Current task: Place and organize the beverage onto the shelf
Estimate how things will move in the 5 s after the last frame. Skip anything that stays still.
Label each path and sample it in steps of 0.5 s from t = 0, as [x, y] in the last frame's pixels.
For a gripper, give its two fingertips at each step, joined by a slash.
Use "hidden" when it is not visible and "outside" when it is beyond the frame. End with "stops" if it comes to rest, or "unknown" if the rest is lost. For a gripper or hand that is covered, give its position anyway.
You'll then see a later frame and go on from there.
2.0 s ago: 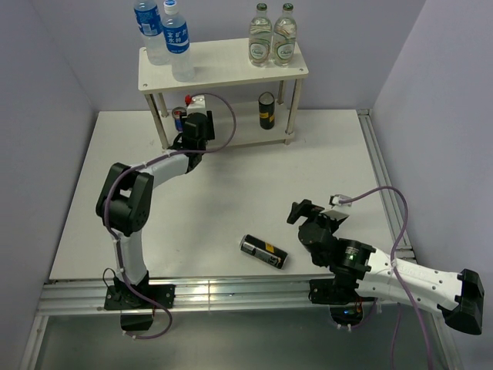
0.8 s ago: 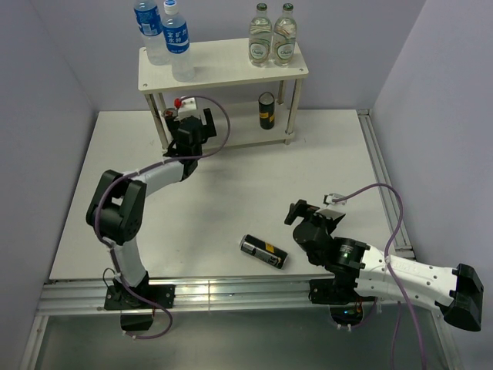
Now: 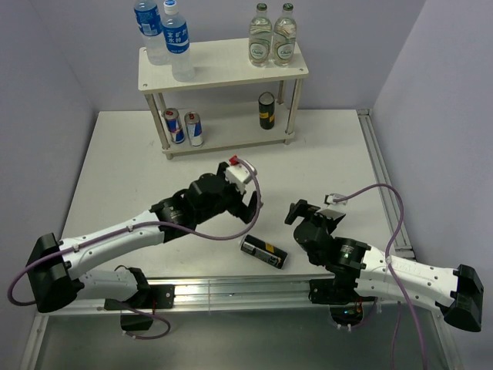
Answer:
black and yellow can: [263, 251] [263, 251] [263, 252] [265, 253] [252, 200] [245, 144] [245, 124] [242, 111] [242, 110] [240, 116] [235, 135]
robot's left gripper: [241, 183]/[261, 203] [261, 228]/[273, 253] [260, 240]/[269, 265] [264, 248]/[269, 263] [240, 208]/[253, 220] [230, 140]/[247, 143] [237, 123]/[252, 125] [237, 113]/[252, 113] [235, 115]/[250, 115] [235, 120]/[250, 120] [228, 154]/[242, 157]
robot's right gripper: [292, 204]/[318, 211] [294, 203]/[319, 210] [298, 202]/[322, 211] [306, 207]/[333, 215] [298, 205]/[323, 212] [296, 205]/[321, 212] [294, 205]/[319, 212] [292, 205]/[317, 212] [290, 204]/[316, 210] stops

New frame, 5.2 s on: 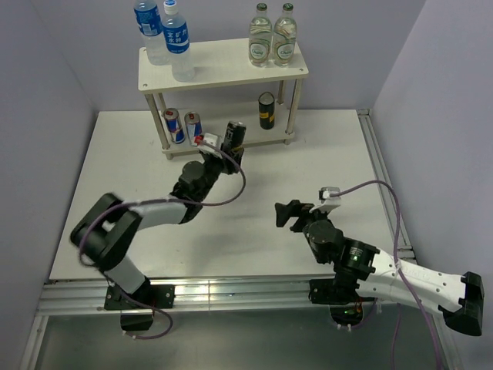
black and yellow can: [233, 142] [231, 165] [235, 187] [238, 197] [239, 199] [243, 201] [247, 185] [255, 153] [242, 135] [241, 127] [244, 123]
robot's left gripper: [228, 143]/[243, 148] [229, 166]/[240, 174] [233, 189]/[242, 196] [237, 193]/[245, 201] [240, 196]/[247, 205] [245, 200]/[252, 210] [218, 178]/[239, 186] [189, 183]/[212, 185] [186, 193]/[208, 195] stops
robot's right gripper: [276, 204]/[301, 204] [255, 202]/[272, 184] [240, 196]/[260, 180] [235, 188]/[256, 177] [232, 185]/[252, 176] [228, 183]/[242, 177] [232, 160]/[248, 156] [240, 126]/[257, 125] [229, 111]/[246, 110] [233, 105]/[249, 106] [238, 97]/[254, 99]

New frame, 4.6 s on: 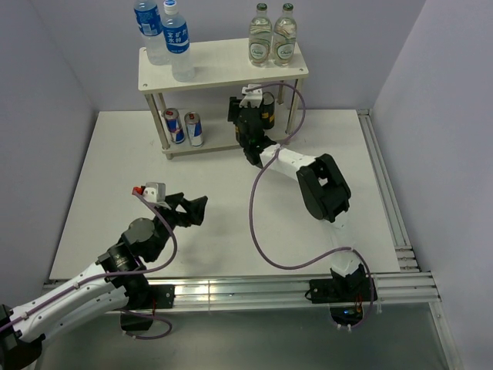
black and yellow can: [267, 111] [267, 111] [275, 112] [286, 115] [313, 117] [326, 113] [327, 112] [328, 110] [327, 105] stops
robot's right gripper: [234, 102]/[250, 103] [238, 96]/[254, 98] [236, 97]/[260, 100] [228, 105]/[253, 106] [237, 105]/[263, 107] [275, 111]/[302, 121] [324, 111]/[343, 129] [315, 114]/[327, 132] [321, 97]/[326, 117] [320, 100]/[320, 120] [324, 94]/[319, 111]

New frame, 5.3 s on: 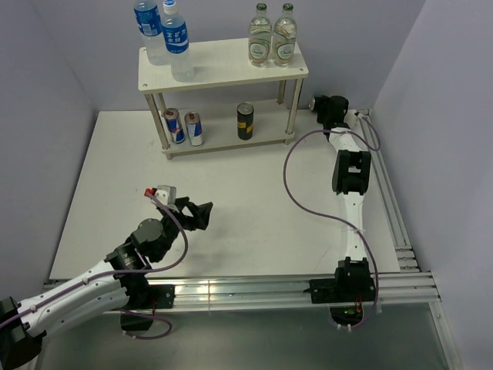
black and yellow can: [327, 105] [329, 116] [319, 131] [303, 126] [280, 116] [263, 111] [261, 112] [263, 110] [264, 108] [271, 110] [273, 107]
robot's right gripper: [323, 98]/[319, 110] [322, 106]/[320, 118] [311, 128]/[314, 141] [295, 121]/[306, 131] [270, 125]/[286, 126] [255, 117]/[271, 115] [255, 118]/[270, 115] [259, 115]/[274, 114] [258, 114]/[273, 112] [264, 116]/[279, 115] [265, 110]/[280, 111]

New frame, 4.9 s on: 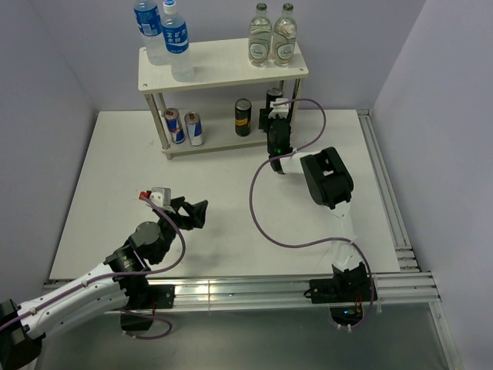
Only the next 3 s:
robot's left gripper: [184, 197]/[206, 200] [184, 197]/[206, 201] [184, 197]/[206, 201] [184, 197]/[206, 201] [182, 197]/[205, 199] [154, 160]/[178, 156] [132, 151]/[161, 148]
robot's right gripper: [265, 111]/[280, 111] [262, 107]/[279, 108] [258, 104]/[281, 104] [263, 112]/[286, 113] [269, 108]/[295, 112] [261, 143]/[293, 147] [264, 158]/[296, 159]

